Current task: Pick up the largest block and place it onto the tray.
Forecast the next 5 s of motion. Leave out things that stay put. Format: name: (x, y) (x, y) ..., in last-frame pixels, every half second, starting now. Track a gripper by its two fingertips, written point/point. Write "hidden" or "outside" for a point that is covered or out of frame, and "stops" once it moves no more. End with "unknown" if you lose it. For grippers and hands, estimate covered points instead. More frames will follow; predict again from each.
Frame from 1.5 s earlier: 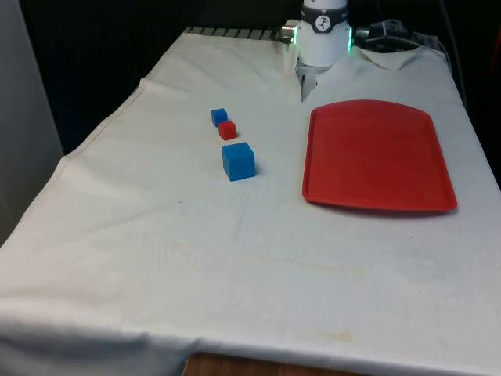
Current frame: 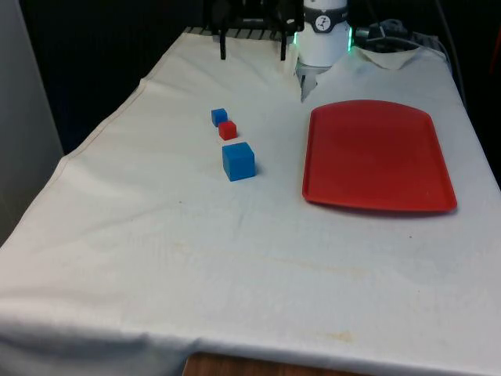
large blue block: (239, 161) (239, 161) (239, 161) (239, 161) (239, 161) (239, 161) (236, 162) (238, 158) (250, 147) (266, 135) (281, 125)
black robot gripper: (223, 59)/(283, 60) (216, 84)/(275, 86) (219, 110)/(274, 109) (219, 130)/(271, 126) (215, 146)/(265, 141) (212, 162)/(259, 156) (218, 169)/(252, 162) (222, 166)/(252, 158) (234, 155)/(265, 148) (249, 143)/(281, 136) (265, 135)/(297, 128)

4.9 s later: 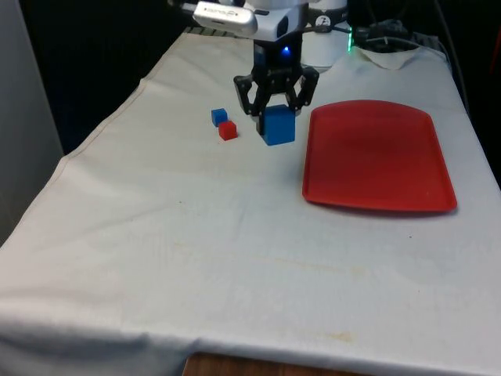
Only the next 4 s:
large blue block: (278, 125) (310, 125) (343, 130) (364, 150) (370, 162) (372, 166) stops
black robot gripper: (261, 134)/(294, 127) (293, 135)/(325, 127) (326, 140)/(356, 131) (346, 160)/(377, 150) (351, 171)/(384, 161) (350, 174)/(390, 164) (350, 166)/(396, 155) (355, 150)/(402, 138) (359, 141)/(406, 128)

